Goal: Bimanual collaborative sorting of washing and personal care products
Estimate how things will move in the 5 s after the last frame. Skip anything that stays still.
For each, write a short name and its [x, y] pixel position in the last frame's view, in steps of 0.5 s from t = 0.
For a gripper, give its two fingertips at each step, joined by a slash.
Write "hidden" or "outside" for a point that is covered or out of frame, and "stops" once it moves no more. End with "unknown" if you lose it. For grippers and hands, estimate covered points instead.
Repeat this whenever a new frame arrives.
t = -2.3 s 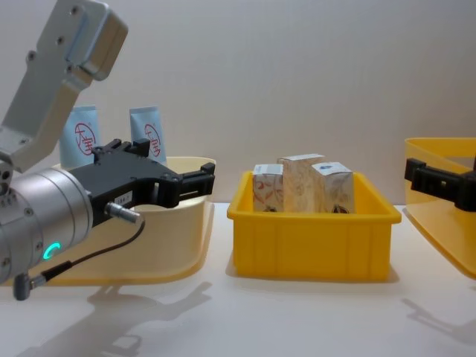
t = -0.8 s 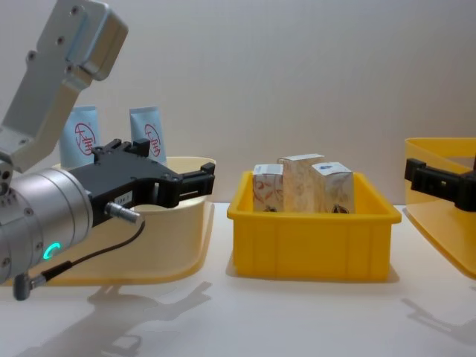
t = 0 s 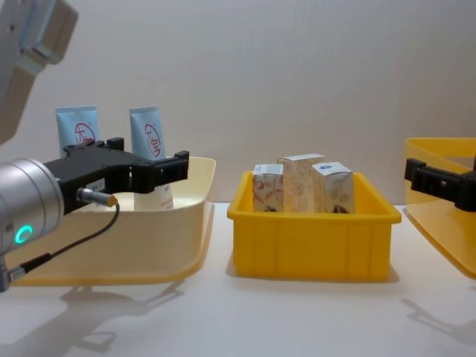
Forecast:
blue and white cleanser tube: [152, 173] [152, 173] [152, 173] [152, 173] [152, 173] [153, 172] [149, 153] [146, 99] [173, 52] [227, 34] [291, 56]
left gripper: [184, 164]/[117, 147] [170, 160]/[104, 155] [172, 157]/[110, 158] [182, 152]/[123, 155] [180, 151]/[129, 154] [171, 150]/[139, 152] [163, 127]/[137, 129] [158, 70]/[131, 75] [181, 21]/[152, 25] [234, 0]/[201, 2] [304, 14]/[270, 20]

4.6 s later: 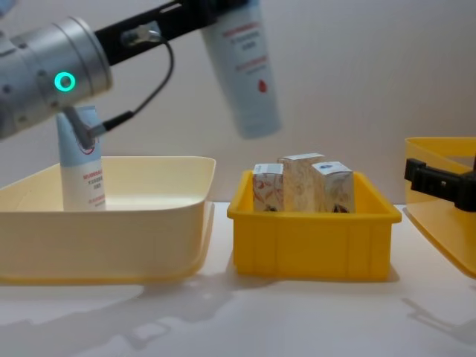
blue and white cleanser tube: [237, 34] [300, 59] [328, 73] [337, 78] stops
left gripper: [244, 0]/[210, 1] [313, 16]/[279, 23] [347, 29]/[311, 36] [357, 34]/[321, 41] [360, 35]/[324, 42] [361, 35]/[325, 42] [361, 36]/[326, 42] [361, 36]/[326, 42] [361, 36]/[326, 42] [361, 36]/[326, 42] [369, 33]/[326, 42]
right gripper: [410, 170]/[475, 163] [410, 170]/[475, 163] [407, 167]/[474, 159] [398, 158]/[460, 148] [390, 139]/[447, 127] [375, 118]/[432, 104] [351, 110]/[411, 95] [322, 123]/[382, 106] [305, 131]/[358, 115] [306, 133]/[344, 120] [307, 134]/[339, 122]

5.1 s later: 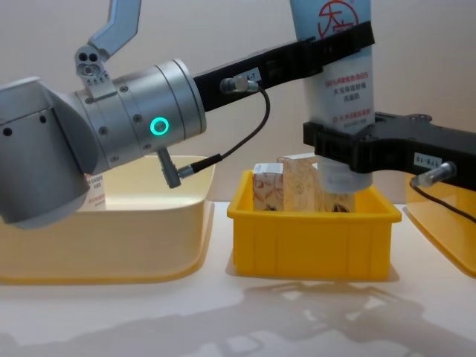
blue and white cleanser tube: [338, 81] [344, 82] [403, 73] hidden hidden hidden hidden hidden hidden hidden hidden
left gripper: [371, 33]/[326, 42] [384, 30]/[324, 43] stops
right gripper: [307, 134]/[339, 122] [315, 132]/[347, 121] [371, 122]/[405, 112] outside outside outside outside outside outside outside [472, 110]/[475, 106]

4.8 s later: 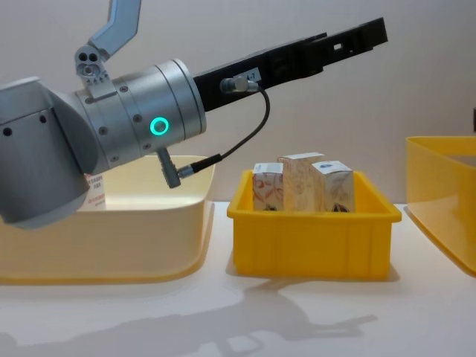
left gripper: [385, 30]/[324, 43] [384, 30]/[324, 43] [353, 79]/[292, 82] [307, 127]/[247, 118] [261, 155]/[199, 135] [224, 173]/[159, 147] [210, 177]/[144, 148] stops
right gripper: [475, 120]/[475, 115] [467, 95]/[475, 93] [448, 119]/[475, 117] [419, 157]/[475, 151] [413, 165]/[475, 158] [410, 170]/[475, 163] [410, 170]/[475, 163] [401, 169]/[467, 160] [382, 164]/[445, 154] [362, 160]/[422, 148] [348, 163]/[407, 150]

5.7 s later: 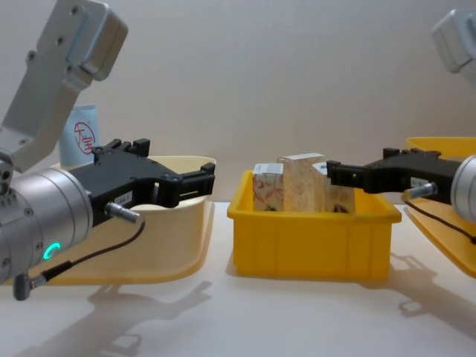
white soap box with blue logo: [333, 205] [333, 205] [333, 205] [333, 204] [334, 198] [345, 161] [385, 90] [451, 48] hidden hidden hidden
right gripper: [330, 171]/[387, 157] [315, 180]/[368, 164] [308, 185]/[361, 169] [313, 184]/[356, 172] [319, 178]/[352, 169] [331, 139]/[364, 132] [376, 65]/[410, 61] [445, 17]/[475, 13] outside outside outside

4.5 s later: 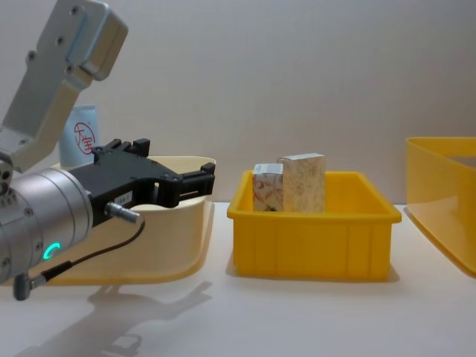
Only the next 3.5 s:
white soap box with blue logo: hidden hidden [475, 164] [472, 172] [470, 174] [470, 173] hidden hidden
right gripper: outside outside outside [460, 158]/[475, 151] [451, 159]/[475, 152] [451, 140]/[475, 135] [453, 103]/[475, 100] [455, 81]/[475, 79]

